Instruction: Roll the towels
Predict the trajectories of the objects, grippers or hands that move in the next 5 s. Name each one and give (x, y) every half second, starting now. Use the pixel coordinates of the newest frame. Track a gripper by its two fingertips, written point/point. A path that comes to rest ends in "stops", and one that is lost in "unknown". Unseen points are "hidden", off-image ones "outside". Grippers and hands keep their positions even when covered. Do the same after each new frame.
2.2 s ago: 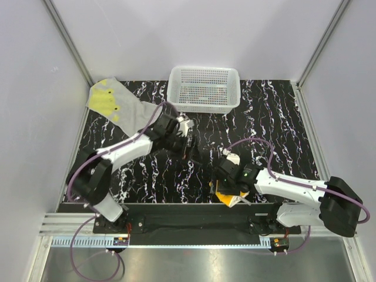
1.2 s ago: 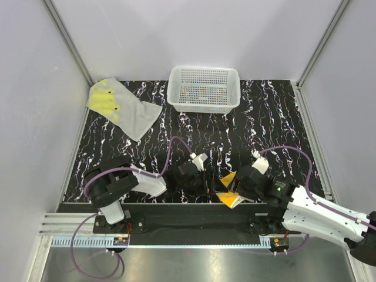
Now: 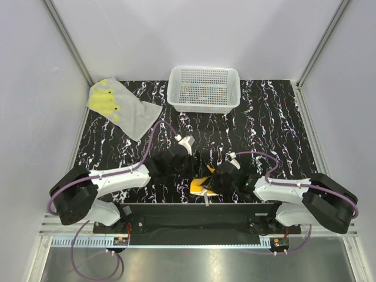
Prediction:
orange towel: (205, 182) (199, 181) (196, 180) (192, 177) (187, 173) (184, 176) stops
robot's left gripper: (199, 174)/(212, 174) (184, 169)/(200, 169) (175, 182)/(189, 179) (188, 180)/(191, 180) (184, 168)/(187, 169) (181, 172)/(184, 174) (178, 174)/(187, 184) (177, 171)/(189, 185) (159, 147)/(180, 152) (154, 156)/(171, 155) (155, 173)/(171, 172)
robot's right gripper: (202, 184)/(204, 186) (199, 183)/(203, 186) (195, 183)/(197, 185) (193, 183)/(195, 185) (202, 178)/(214, 187) (225, 181)/(238, 191) (232, 181)/(246, 191) (241, 179)/(255, 190) (244, 179)/(258, 190) (212, 186)/(226, 196) (183, 173)/(193, 182)

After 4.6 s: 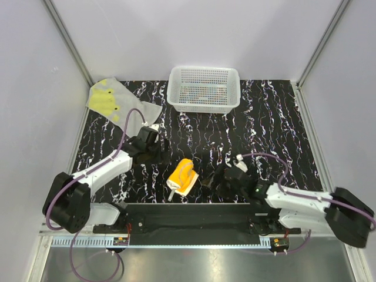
orange towel: (183, 177) (183, 177) (186, 170) (197, 115) (201, 75) (197, 93) (193, 95) stops
robot's left gripper: (154, 161)/(171, 160) (157, 174)/(173, 175) (161, 176)/(176, 176) (150, 156)/(169, 158) (143, 160)/(163, 163) (143, 159)/(163, 162) (143, 159)/(162, 162) (140, 158)/(160, 160) (129, 153)/(143, 141) (134, 141)/(142, 131) (139, 136)/(139, 136)
robot's right gripper: (203, 183)/(216, 192) (180, 172)/(189, 180) (187, 178)/(187, 179) (201, 111)/(201, 111) (201, 73)/(201, 73) (198, 97)/(198, 97) (194, 94)/(203, 99) (205, 74)/(215, 82) (225, 79)/(237, 86) (228, 111)/(239, 118) (228, 115)/(240, 122)

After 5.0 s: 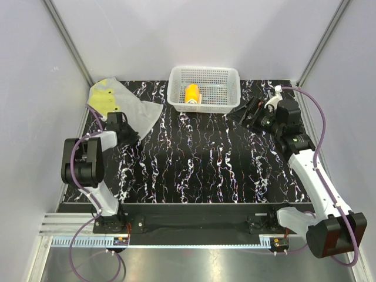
grey and yellow towel: (123, 108) (139, 127) (182, 144) (189, 147) (189, 146) (188, 145) (188, 144) (189, 146) (200, 149) stops
robot's left gripper: (140, 137)/(140, 137) (175, 152)/(175, 152) (229, 152)/(234, 150) (178, 163)/(192, 154) (144, 180)/(157, 168) (141, 175)/(148, 168) (147, 170)/(147, 170) (145, 151)/(145, 151) (143, 175)/(154, 166) (158, 169)/(165, 165) (167, 168)/(167, 168)
robot's right gripper: (228, 116)/(240, 123) (243, 128)/(258, 136) (257, 140)/(275, 152) (243, 152)/(259, 163) (233, 160)/(248, 171) (233, 151)/(242, 159) (238, 156)/(238, 156) (241, 148)/(241, 148) (245, 170)/(245, 170) stops

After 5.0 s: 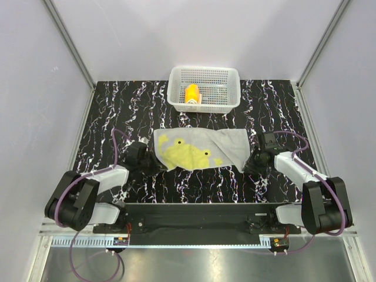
grey and yellow towel: (201, 149) (199, 151) (194, 158) (189, 162) (187, 159) (185, 155) (184, 155) (183, 156) (182, 156) (182, 152) (180, 148)
robot's left gripper: (167, 168)/(167, 168) (151, 163)/(151, 163) (134, 155)/(134, 155) (142, 173)/(142, 173) (138, 169)/(138, 169) (136, 170)/(136, 170) (133, 173)/(135, 170) (128, 177)/(138, 162) (134, 180)/(142, 167) (140, 172)/(141, 171) (141, 152)/(141, 152)
robot's right gripper: (244, 170)/(244, 170) (245, 166)/(245, 166) (244, 176)/(244, 176) (242, 167)/(242, 167) (236, 144)/(236, 144) (232, 135)/(232, 135) (226, 128)/(230, 131) (223, 127)/(238, 134) (226, 147)/(241, 155) (228, 147)/(232, 149) (222, 161)/(222, 161)

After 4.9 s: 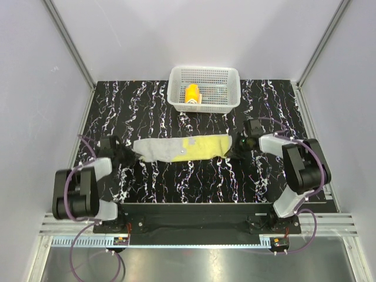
grey and yellow towel: (183, 148) (171, 148) (163, 149) (164, 150) (166, 151) (172, 155) (176, 158) stops
robot's left gripper: (141, 156)/(141, 156) (137, 122)/(138, 121) (122, 132)/(134, 120) (134, 128)/(150, 119) (164, 157)/(180, 155) (172, 163)/(187, 164) (189, 174)/(201, 178) (193, 181)/(207, 188) (202, 189)/(214, 202) (202, 187)/(208, 194) (202, 190)/(202, 190)
robot's right gripper: (226, 157)/(226, 157) (197, 183)/(197, 183) (184, 185)/(200, 192) (198, 187)/(213, 195) (196, 175)/(202, 180) (203, 181)/(203, 181) (212, 182)/(212, 182) (218, 183)/(225, 187) (227, 178)/(234, 182) (233, 180)/(240, 185) (233, 180)/(240, 185)

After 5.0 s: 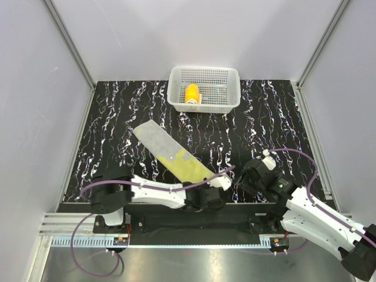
grey and yellow towel: (177, 158) (175, 157) (172, 156) (171, 156) (170, 155) (170, 154) (171, 153) (172, 153) (173, 154) (176, 155) (190, 164)
robot's left gripper: (202, 191)/(202, 191) (200, 185)/(200, 185) (195, 183)/(195, 183) (191, 183)/(192, 183) (190, 183)/(195, 183) (174, 169)/(191, 173) (194, 186)/(206, 197) (193, 182)/(203, 193) (197, 186)/(200, 189) (200, 189)/(200, 189) (224, 192)/(224, 192)
robot's right gripper: (234, 181)/(241, 186) (227, 175)/(233, 178) (211, 173)/(213, 174) (201, 175)/(202, 175) (196, 171)/(197, 171) (197, 172)/(198, 172) (200, 173)/(201, 174) (201, 174)/(202, 175) (202, 175)/(203, 175) (210, 177)/(211, 178) (230, 163)/(233, 164)

